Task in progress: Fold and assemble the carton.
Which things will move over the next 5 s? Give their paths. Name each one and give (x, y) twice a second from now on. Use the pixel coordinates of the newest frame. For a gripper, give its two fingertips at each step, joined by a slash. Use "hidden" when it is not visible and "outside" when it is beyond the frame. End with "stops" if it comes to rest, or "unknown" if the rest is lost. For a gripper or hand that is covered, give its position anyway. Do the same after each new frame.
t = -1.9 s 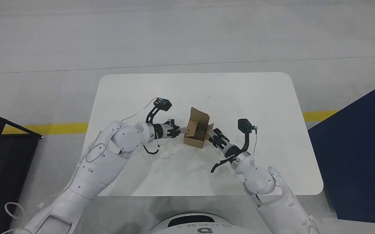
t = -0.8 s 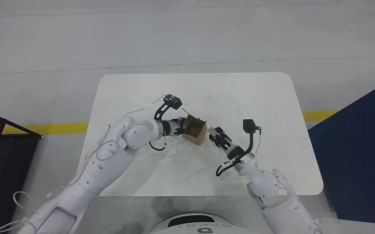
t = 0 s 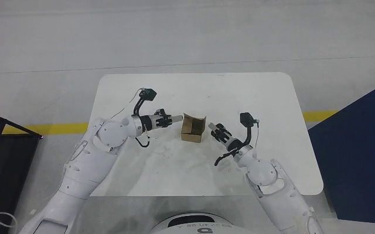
brown cardboard carton: (193, 129) (193, 129) (193, 128) (194, 128) (195, 129) (193, 129) (190, 130) (188, 133) (185, 134) stops
robot's left gripper: (164, 114)/(184, 119) (177, 109)/(192, 125) (180, 109)/(193, 122) (188, 114)/(191, 116) (183, 110)/(193, 120) (179, 108)/(193, 123) (179, 108)/(193, 123) (181, 109)/(193, 122) (184, 110)/(193, 120) stops
robot's right gripper: (208, 123)/(214, 127) (207, 121)/(213, 125) (204, 121)/(210, 124) (213, 117)/(219, 121) (212, 123)/(219, 126) (199, 128)/(207, 129) (203, 132)/(203, 132) (201, 138)/(202, 138) (209, 120)/(215, 127) (198, 134)/(206, 137) (190, 139)/(200, 140)

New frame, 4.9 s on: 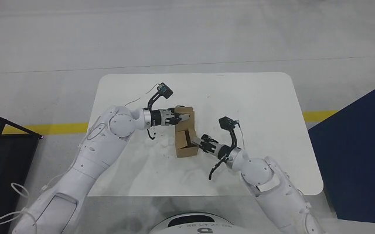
brown cardboard carton: (186, 135) (184, 134) (184, 133) (190, 131) (194, 132) (192, 135) (192, 136) (193, 137) (191, 137) (185, 137) (184, 138)
robot's left gripper: (185, 111)/(193, 119) (184, 110)/(193, 120) (179, 108)/(193, 123) (179, 107)/(193, 122) (159, 102)/(175, 109) (172, 110)/(190, 123) (173, 117)/(190, 134) (173, 122)/(192, 142) (175, 123)/(193, 142) (175, 124)/(193, 143) (162, 113)/(183, 126)
robot's right gripper: (191, 138)/(200, 139) (187, 140)/(197, 139) (192, 137)/(192, 137) (200, 130)/(200, 130) (207, 126)/(207, 126) (196, 136)/(216, 126) (193, 148)/(218, 134) (190, 158)/(212, 143) (192, 151)/(213, 138) (193, 143)/(207, 135) (196, 135)/(211, 130)

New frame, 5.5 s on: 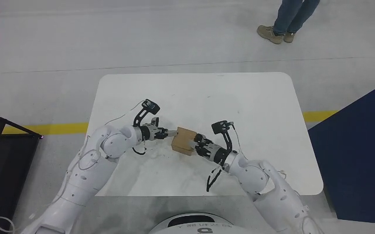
robot's left gripper: (158, 122)/(179, 135) (157, 121)/(177, 133) (166, 130)/(184, 139) (172, 133)/(186, 138) (174, 134)/(188, 138) (174, 133)/(188, 138) (173, 134)/(190, 141) (173, 134)/(189, 141) (172, 133)/(188, 141) (171, 130)/(187, 137) (169, 128)/(186, 137)
robot's right gripper: (185, 141)/(195, 138) (200, 132)/(207, 132) (198, 140)/(206, 138) (192, 142)/(200, 140) (187, 142)/(195, 139) (186, 142)/(194, 139) (189, 143)/(198, 140) (190, 133)/(201, 132) (188, 135)/(199, 133) stops

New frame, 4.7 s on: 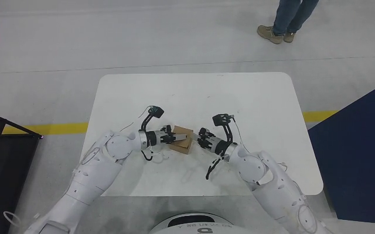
robot's left gripper: (171, 130)/(187, 138) (167, 128)/(185, 139) (167, 126)/(186, 138) (168, 127)/(186, 139) (168, 128)/(187, 140) (169, 128)/(187, 140) (169, 128)/(187, 141) (169, 129)/(187, 141) (169, 128)/(188, 141) (168, 127)/(187, 140) (151, 118)/(172, 129)
robot's right gripper: (188, 135)/(199, 132) (188, 134)/(200, 132) (185, 143)/(200, 138) (184, 153)/(199, 144) (185, 152)/(200, 145) (190, 152)/(204, 145) (189, 156)/(202, 149) (192, 144)/(205, 141) (192, 140)/(208, 137) (197, 135)/(213, 134) (203, 137)/(219, 136)

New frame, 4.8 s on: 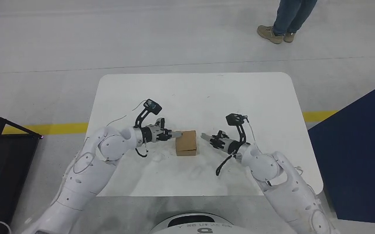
brown cardboard carton: (186, 143) (186, 143) (179, 142) (175, 141) (178, 136) (183, 130) (191, 130) (195, 131) (193, 132) (191, 133) (190, 133)
robot's left gripper: (163, 122)/(183, 136) (141, 121)/(163, 131) (134, 129)/(157, 138) (137, 139)/(160, 152) (147, 131)/(170, 145) (151, 115)/(175, 129) (172, 106)/(194, 123) (157, 111)/(179, 126) (151, 124)/(173, 141) (149, 122)/(171, 139) (162, 120)/(183, 137)
robot's right gripper: (200, 135)/(217, 135) (200, 152)/(217, 143) (180, 158)/(197, 147) (170, 154)/(188, 143) (179, 156)/(196, 145) (188, 154)/(205, 145) (198, 148)/(214, 142) (204, 131)/(220, 131) (194, 130)/(204, 129) (193, 136)/(202, 135) (193, 134)/(202, 134)

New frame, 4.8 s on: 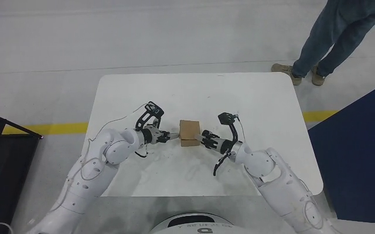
robot's left gripper: (159, 121)/(180, 138) (162, 118)/(183, 135) (153, 115)/(175, 131) (161, 116)/(182, 133) (161, 116)/(182, 133) (158, 116)/(179, 133) (159, 112)/(181, 128) (166, 109)/(188, 127) (168, 110)/(190, 128) (157, 108)/(180, 120) (151, 121)/(172, 127)
robot's right gripper: (193, 135)/(201, 135) (192, 135)/(201, 135) (194, 129)/(202, 131) (193, 129)/(201, 131) (193, 129)/(201, 130) (193, 130)/(201, 131) (193, 130)/(201, 132) (193, 132)/(202, 133) (193, 132)/(202, 133) (205, 118)/(208, 119) (193, 127)/(194, 127)

